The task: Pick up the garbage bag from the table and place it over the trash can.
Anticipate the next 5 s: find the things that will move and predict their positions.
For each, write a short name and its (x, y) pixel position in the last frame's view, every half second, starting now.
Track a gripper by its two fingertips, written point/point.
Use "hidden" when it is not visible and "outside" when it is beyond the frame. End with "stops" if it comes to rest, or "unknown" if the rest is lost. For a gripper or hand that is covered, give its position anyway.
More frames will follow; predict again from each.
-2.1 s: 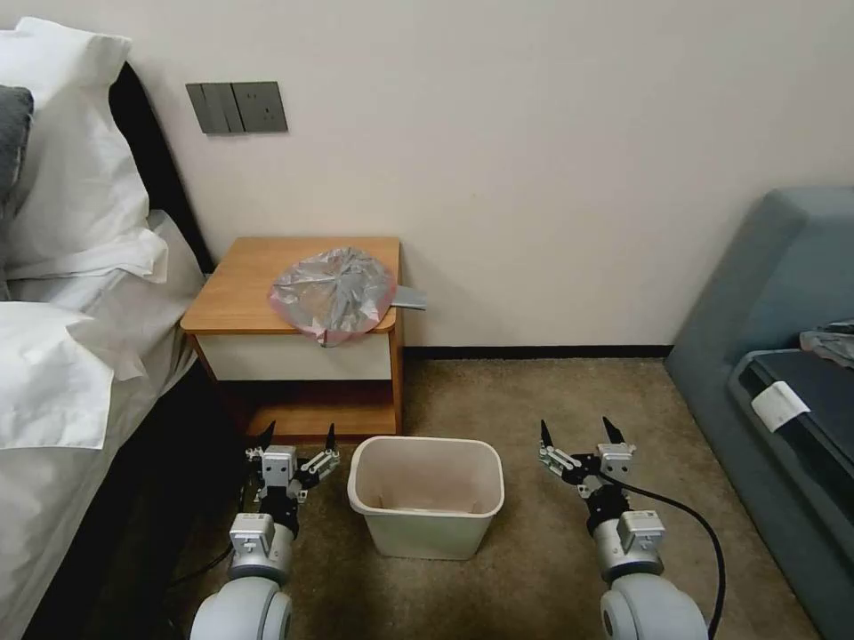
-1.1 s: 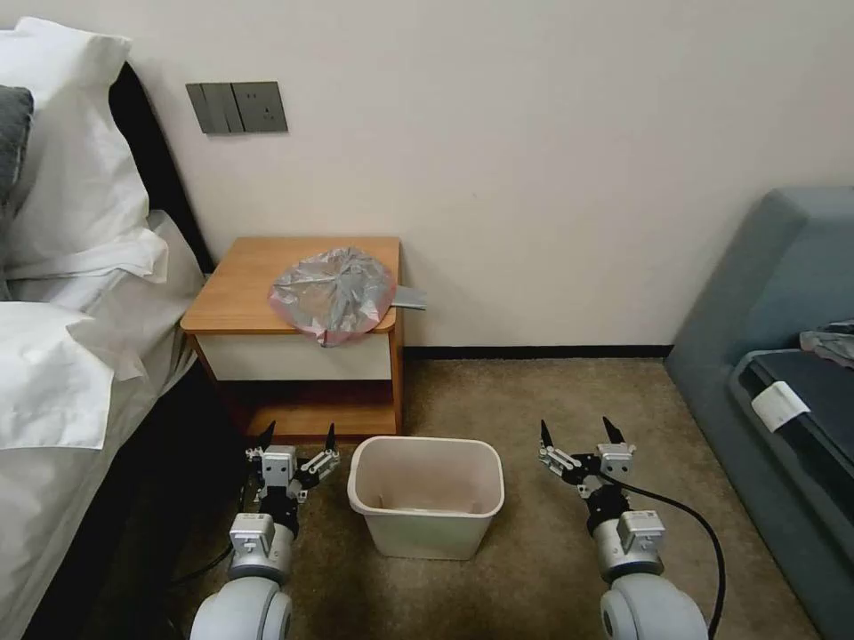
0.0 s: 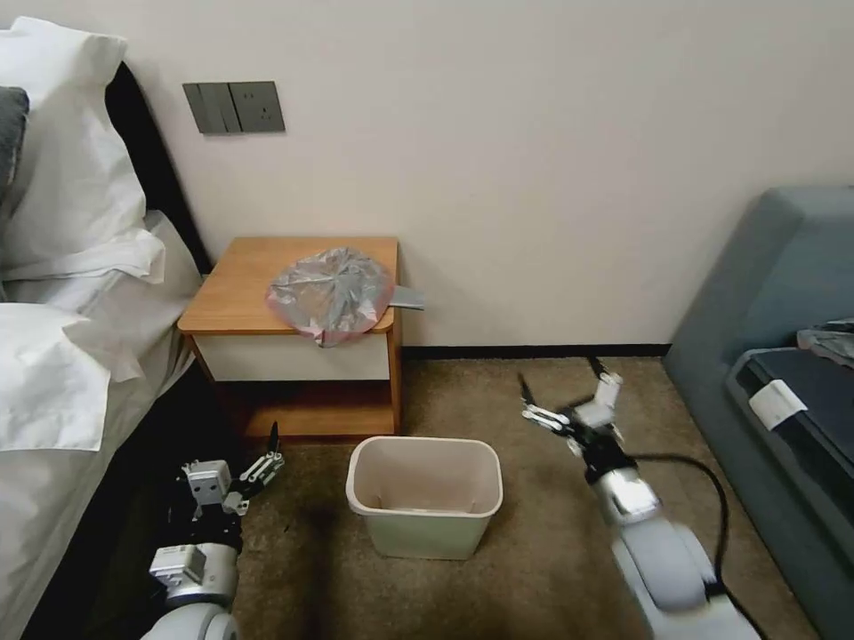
gray garbage bag with pink edge: (339, 295) (339, 295) (339, 295) (339, 295) (340, 304) (345, 351) (350, 397) (364, 445) (372, 468) (376, 473) (378, 475)
robot's left gripper: (212, 428)/(277, 421) (218, 428)/(281, 424) (225, 437)/(287, 432) (233, 445)/(294, 440) (239, 450)/(299, 445) (217, 457)/(278, 448) (190, 454)/(250, 439) (193, 458)/(254, 443) (206, 455)/(266, 442) (213, 449)/(272, 440) (219, 419)/(280, 416)
robot's right gripper: (579, 348)/(519, 375) (456, 297)/(434, 342) (430, 277)/(415, 321) (420, 283)/(413, 309) (410, 295)/(409, 298) (410, 303)/(410, 303) (421, 365)/(421, 365) (440, 434)/(440, 435) (441, 446)/(441, 446) (461, 439)/(455, 456) (487, 420)/(474, 473)

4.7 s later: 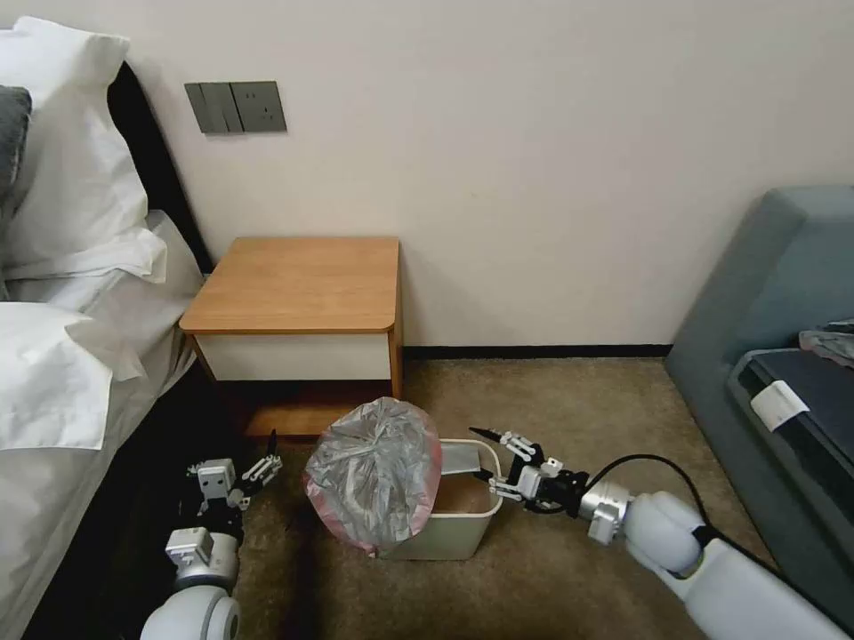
gray garbage bag with pink edge: (379, 475) (377, 475) (377, 476) (378, 476) (381, 476) (383, 476) (386, 473) (383, 476) (372, 469) (360, 450) (348, 432)
cream plastic trash can: (426, 496) (426, 496) (426, 496) (426, 496) (426, 496) (426, 496) (425, 497) (419, 505) (409, 495) (400, 468) (390, 441)
robot's left gripper: (215, 436)/(275, 429) (226, 413)/(287, 411) (301, 412)/(353, 413) (314, 449)/(362, 449) (329, 456)/(376, 455) (325, 464)/(371, 462) (345, 466)/(376, 467) (355, 470)/(360, 470) (322, 454)/(324, 453) (311, 417)/(314, 417) (311, 409)/(314, 409)
robot's right gripper: (474, 429)/(465, 460) (495, 421)/(484, 484) (508, 403)/(498, 468) (493, 415)/(480, 481) (495, 422)/(481, 489) (495, 424)/(482, 491) (494, 427)/(481, 495) (493, 427)/(480, 495) (481, 396)/(449, 456) (430, 379)/(388, 410) (415, 367)/(372, 394)

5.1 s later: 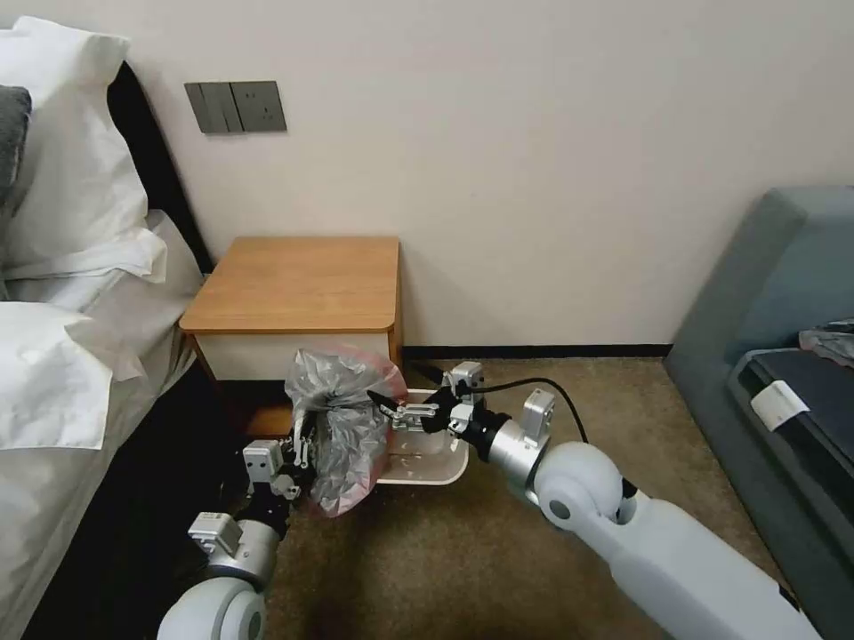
gray garbage bag with pink edge: (346, 428) (346, 428) (347, 428) (348, 424) (350, 419) (352, 415) stops
robot's left gripper: (312, 408)/(314, 408) (313, 407)/(316, 407) (315, 404)/(317, 404) (320, 400)/(323, 400) (325, 395)/(328, 395) (309, 395)/(312, 396) (303, 392)/(306, 392) stops
robot's right gripper: (414, 366)/(373, 393) (404, 375)/(381, 393) (391, 387)/(391, 387) (397, 360)/(397, 360) (435, 350)/(435, 350) (453, 356)/(453, 356) (412, 410)/(389, 414) (413, 415)/(365, 423) (400, 413)/(353, 422) (392, 408)/(363, 413) (389, 420)/(389, 420)

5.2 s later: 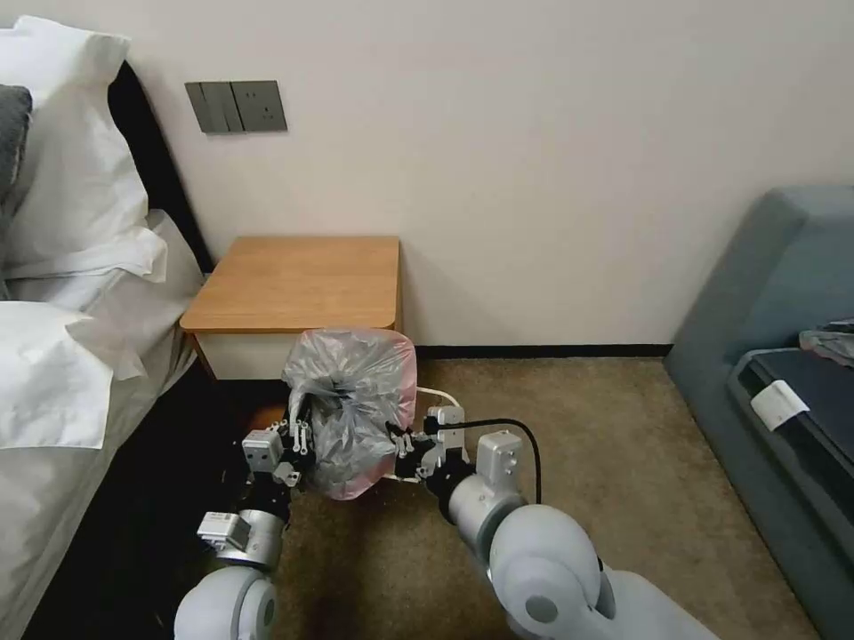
gray garbage bag with pink edge: (351, 411) (355, 409) (360, 408) (367, 405) (374, 404) (372, 410) (373, 416) (371, 415) (369, 415) (368, 412) (373, 397)
cream plastic trash can: (383, 431) (374, 418) (367, 408) (367, 401) (367, 396) (364, 395) (367, 398) (366, 397) (365, 397) (366, 397) (373, 394)
robot's left gripper: (299, 384)/(302, 384) (286, 377)/(289, 376) (277, 380)/(280, 380) (279, 389)/(281, 388) (291, 396)/(293, 395) (281, 400)/(283, 399) (289, 390)/(291, 389) (286, 389)/(288, 388) (286, 390)/(288, 389) (285, 390)/(287, 389) (300, 385)/(302, 385)
robot's right gripper: (391, 425)/(390, 425) (408, 433)/(408, 433) (432, 437)/(431, 437) (447, 435)/(447, 435) (469, 420)/(467, 420) (466, 415)/(434, 441) (478, 382)/(428, 403) (470, 403)/(421, 419) (450, 406)/(431, 412) (446, 402)/(445, 402) (453, 363)/(453, 363)

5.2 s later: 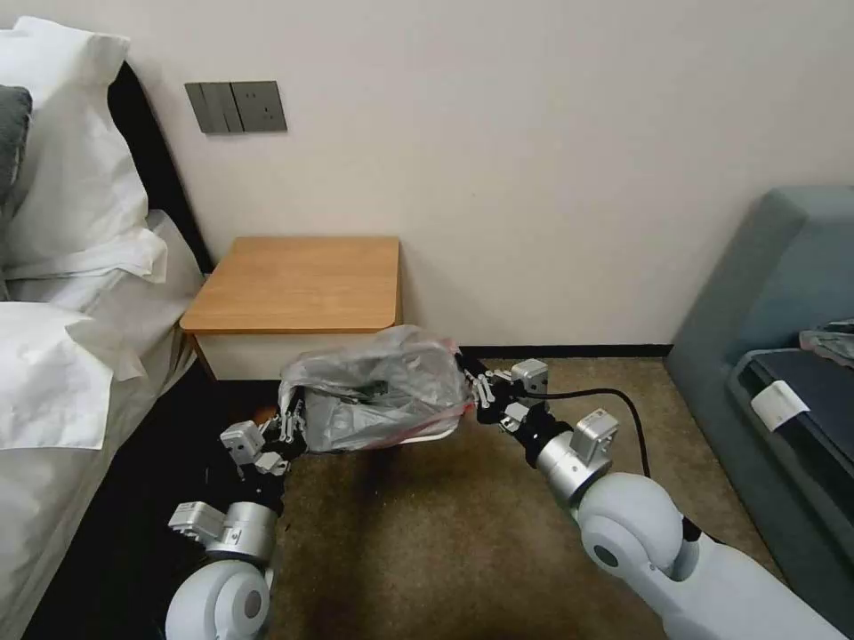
gray garbage bag with pink edge: (375, 391) (367, 387) (365, 385) (367, 384) (366, 385) (365, 386) (364, 387) (364, 386) (360, 387) (363, 377) (378, 368)
cream plastic trash can: (376, 393) (371, 387) (368, 385) (368, 385) (366, 386) (365, 386) (364, 387) (364, 386) (363, 383) (366, 375) (387, 363)
robot's left gripper: (298, 382)/(301, 382) (288, 381)/(291, 380) (294, 388)/(296, 386) (281, 391)/(283, 389) (281, 390)/(283, 389) (279, 389)/(281, 387) (279, 388)/(281, 386) (279, 386)/(282, 384) (280, 383)/(282, 381) (279, 376)/(281, 374) (295, 378)/(296, 376)
robot's right gripper: (461, 355)/(460, 355) (461, 370)/(461, 370) (460, 381)/(460, 381) (478, 384)/(467, 387) (472, 405)/(435, 398) (480, 411)/(436, 398) (478, 405)/(437, 387) (466, 397)/(445, 388) (452, 397)/(452, 396) (460, 402)/(460, 402) (473, 401)/(473, 401)

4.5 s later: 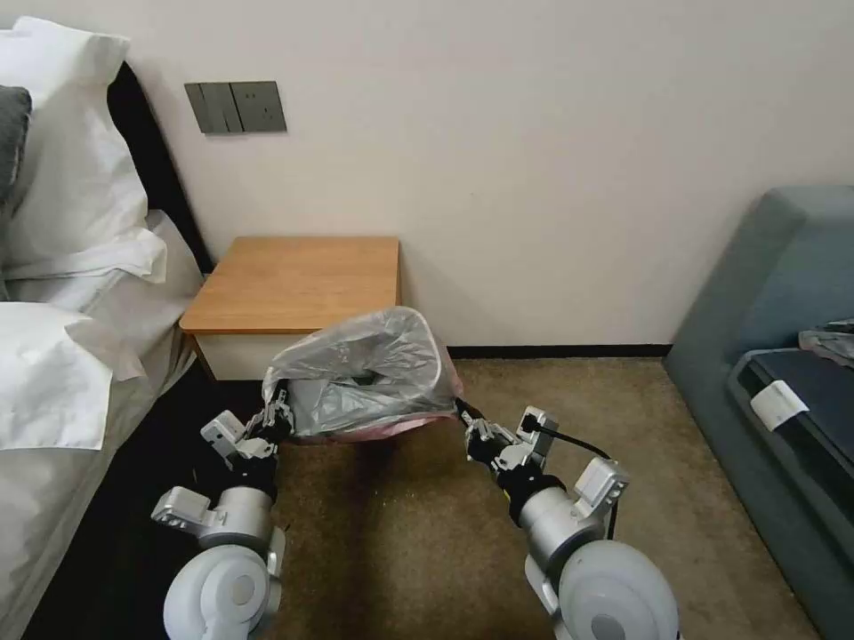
gray garbage bag with pink edge: (363, 377) (378, 368) (364, 399) (375, 432) (375, 436) (375, 441) (375, 446) (379, 457) (392, 479) (406, 504) (410, 513)
cream plastic trash can: (366, 375) (387, 363) (366, 395) (376, 432) (376, 436) (376, 440) (376, 443) (380, 456) (393, 480) (406, 504) (412, 511)
robot's left gripper: (279, 376)/(281, 374) (295, 378)/(296, 376) (288, 389)/(290, 387) (308, 388)/(311, 388) (306, 394)/(309, 394) (308, 395)/(311, 396) (308, 397)/(311, 397) (306, 418)/(309, 417) (323, 454)/(325, 453) (339, 468)/(342, 467) (326, 474)/(354, 468)
robot's right gripper: (460, 402)/(460, 402) (473, 401)/(473, 401) (514, 366)/(508, 367) (401, 389)/(401, 389) (352, 413)/(352, 413) (356, 431)/(356, 431) (347, 445)/(347, 445) (370, 427)/(370, 427) (438, 384)/(421, 399) (468, 370)/(423, 402) (468, 373)/(419, 408)

